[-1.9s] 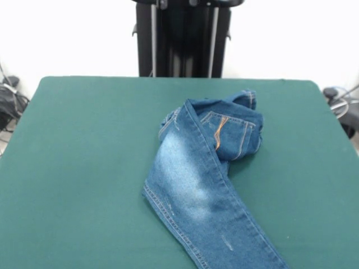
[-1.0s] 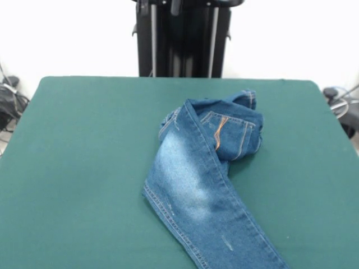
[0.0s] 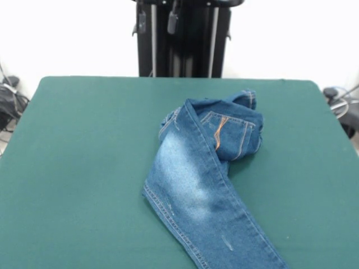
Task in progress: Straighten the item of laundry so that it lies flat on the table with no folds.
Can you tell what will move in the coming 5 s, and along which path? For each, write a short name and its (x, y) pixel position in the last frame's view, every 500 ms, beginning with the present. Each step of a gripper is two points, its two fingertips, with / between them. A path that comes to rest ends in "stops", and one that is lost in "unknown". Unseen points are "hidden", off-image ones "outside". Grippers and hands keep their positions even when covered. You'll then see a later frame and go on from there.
gripper: (170, 33)/(147, 33) (173, 48)/(151, 49) (168, 61)/(147, 61) (157, 79)/(137, 77) (171, 80)/(152, 79) (184, 73)/(166, 73) (188, 71)/(171, 72) (191, 85)/(175, 86) (190, 97)/(173, 99) (188, 108)/(172, 110) (188, 112)/(173, 115)

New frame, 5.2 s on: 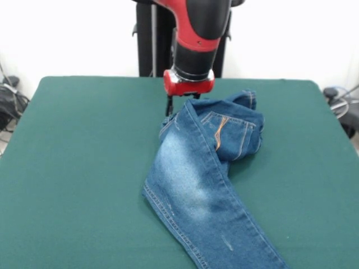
gripper: (190, 113)/(174, 116) (194, 114)/(178, 117) (201, 108)/(186, 111) (203, 101)/(187, 104) (197, 100)/(180, 103) (195, 99)/(178, 101) (196, 95)/(178, 98) (202, 86)/(183, 88) (202, 86)/(182, 87) (196, 93)/(175, 94) (185, 99)/(165, 99)

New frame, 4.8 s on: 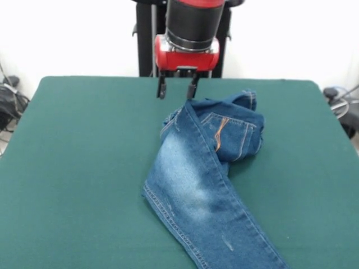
blue denim jeans: (213, 182) (211, 183) (210, 183) (211, 183) (211, 183) (213, 183) (208, 183) (202, 184) (204, 184) (205, 184) (208, 183)
gripper: (188, 97)/(167, 98) (182, 104)/(161, 104) (175, 121)/(155, 120) (179, 127)/(159, 127) (193, 128)/(174, 128) (206, 129)/(187, 128) (180, 140)/(160, 138) (165, 145)/(156, 145) (166, 146)/(166, 146) (174, 148)/(174, 148) (183, 152)/(183, 152)

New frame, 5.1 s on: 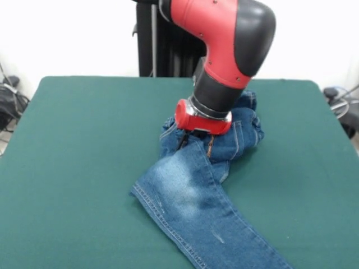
blue denim jeans: (208, 183) (208, 183) (209, 183) (210, 182) (210, 183) (210, 182) (211, 181) (212, 181) (213, 181) (215, 180) (218, 179)
gripper: (183, 153)/(183, 153) (182, 152)/(182, 152) (186, 149)/(186, 149) (189, 150)/(189, 150) (187, 150)/(187, 150) (188, 149)/(188, 149) (190, 148)/(190, 148) (195, 146)/(195, 146) (198, 146)/(198, 146) (203, 147)/(203, 147) (213, 145)/(213, 145)

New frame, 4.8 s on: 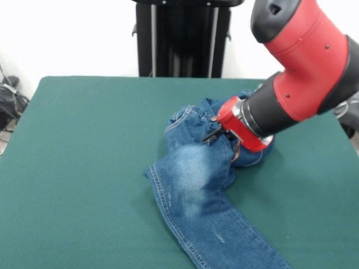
blue denim jeans: (217, 180) (220, 178) (225, 177) (229, 176) (232, 176) (234, 175) (235, 174) (238, 174) (241, 174) (243, 174) (246, 174)
gripper: (206, 147)/(206, 147) (220, 144)/(220, 144) (235, 147)/(235, 147) (245, 149)/(245, 149) (252, 154)/(252, 154) (255, 158)/(255, 158) (261, 161)/(261, 161) (271, 163)/(271, 163) (284, 165)/(284, 165) (291, 168)/(291, 168) (300, 172)/(300, 172)

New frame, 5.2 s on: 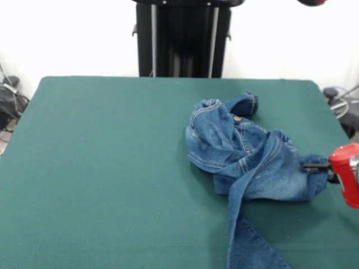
blue denim jeans: (248, 174) (255, 176) (259, 178) (259, 179) stops
gripper: (304, 174)/(304, 174) (320, 181)/(320, 181) (324, 186)/(324, 186) (321, 189)/(321, 189) (316, 189)/(316, 189) (316, 190)/(316, 190) (316, 191)/(315, 186) (317, 189)/(314, 169) (316, 189)/(314, 169) (316, 189)/(313, 169) (322, 191)/(319, 171)

